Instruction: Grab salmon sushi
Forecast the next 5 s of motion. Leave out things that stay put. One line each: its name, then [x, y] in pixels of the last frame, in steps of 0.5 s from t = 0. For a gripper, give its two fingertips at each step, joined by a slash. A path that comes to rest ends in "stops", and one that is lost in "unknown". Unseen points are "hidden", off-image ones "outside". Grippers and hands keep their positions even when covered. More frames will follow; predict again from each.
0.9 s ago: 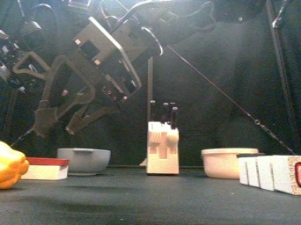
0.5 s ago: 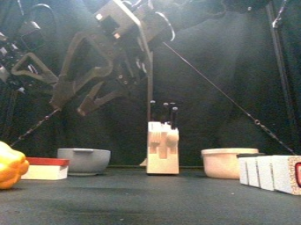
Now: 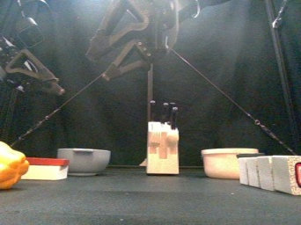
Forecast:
robot's left gripper: [60, 84]/[47, 69] [59, 85]/[45, 70] [57, 88]/[43, 72] [57, 88]/[43, 73] [56, 90]/[40, 74] [44, 113]/[30, 96] [39, 120]/[24, 106] [43, 131]/[28, 118] [43, 138]/[28, 129] [35, 153]/[18, 147] [34, 155]/[17, 150]
robot's right gripper: [100, 47]/[112, 68] [127, 43]/[136, 65] [152, 54]/[161, 74] [184, 59]/[191, 76] [203, 61]/[207, 77] [211, 53]/[214, 72] [214, 54]/[217, 74] [216, 57]/[218, 76] stops

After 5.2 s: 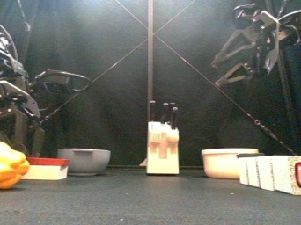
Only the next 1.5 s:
robot's left gripper: [37, 150]/[20, 144] [39, 147]/[23, 141] [38, 148]/[23, 142] [41, 145]/[29, 140]

